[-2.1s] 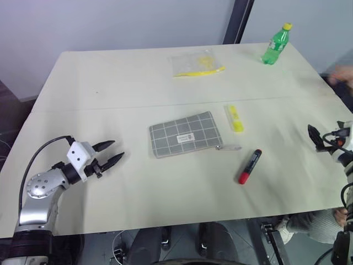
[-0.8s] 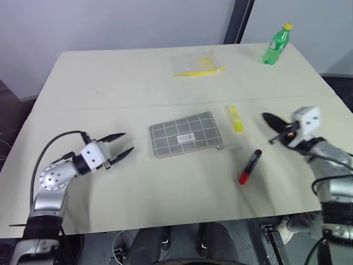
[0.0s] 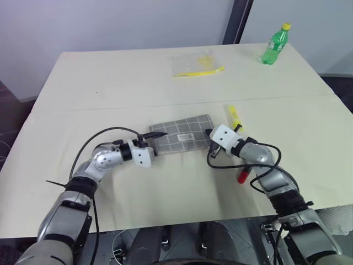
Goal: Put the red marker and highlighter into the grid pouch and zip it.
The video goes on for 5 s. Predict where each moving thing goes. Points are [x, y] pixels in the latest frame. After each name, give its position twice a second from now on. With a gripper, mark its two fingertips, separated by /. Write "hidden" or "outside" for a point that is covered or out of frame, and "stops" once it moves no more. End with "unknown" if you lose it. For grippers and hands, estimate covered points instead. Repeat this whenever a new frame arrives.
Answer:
gray grid pouch: [183, 135] [184, 131] [179, 126] [179, 126] [181, 125] [184, 125] [179, 122] stops
yellow highlighter: [235, 119] [235, 119] [235, 119] [235, 119] [235, 119] [235, 119] [235, 119] [234, 118] [228, 121] [216, 137] [207, 136]
left gripper: [168, 134]/[162, 145] [169, 134]/[163, 141] [161, 132]/[157, 140] [161, 132]/[157, 140] [164, 130]/[160, 139] [166, 130]/[162, 138] [162, 129]/[157, 137] [162, 128]/[158, 137] [162, 128]/[158, 137] [161, 130]/[157, 138] [162, 132]/[157, 140]
right gripper: [206, 131]/[207, 129] [197, 133]/[208, 118] [211, 147]/[226, 131] [195, 139]/[202, 134] [153, 150]/[154, 147] [177, 166]/[178, 137] [210, 143]/[225, 127] [228, 124]/[242, 118] [227, 128]/[234, 123] [221, 146]/[227, 137] [210, 144]/[215, 135]

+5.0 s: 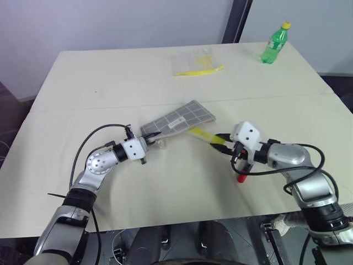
gray grid pouch: [179, 120] [180, 125] [182, 128] [183, 133] [184, 131] [186, 132] [186, 132] [188, 133] [192, 134] [196, 136] [211, 137]
yellow highlighter: [207, 136] [208, 137] [191, 137] [186, 131] hidden hidden hidden hidden hidden hidden hidden
black marker with red cap: [250, 167] [250, 167] [250, 167] [250, 167] [250, 166] [247, 162] [238, 150] [221, 152] [209, 144] [197, 135] hidden
left gripper: [162, 132]/[157, 140] [163, 133]/[158, 141] [165, 135]/[160, 143] [166, 134]/[160, 143] [165, 135]/[159, 144] [167, 136]/[162, 144] [167, 136]/[162, 144] [169, 136]/[164, 143] [174, 135]/[169, 143] [179, 135]/[174, 142] [191, 136]/[186, 144]
right gripper: [210, 144]/[215, 135] [212, 145]/[217, 136] [191, 144]/[194, 133] [190, 150]/[197, 132] [221, 160]/[237, 142] [231, 165]/[247, 161] [231, 153]/[239, 148] [220, 157]/[225, 147] [207, 154]/[215, 137] [195, 151]/[206, 127] [192, 180]/[202, 162]

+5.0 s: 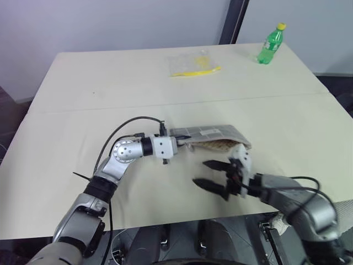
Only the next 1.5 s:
gray grid pouch: [211, 137] [210, 134] [206, 132] [201, 135]
left gripper: [191, 136]/[186, 144] [192, 132]/[186, 141] [189, 134]/[183, 141] [172, 125]/[171, 143]
right gripper: [192, 180]/[202, 162] [178, 151]/[188, 144] [201, 145]/[203, 142] [237, 154]/[246, 146]

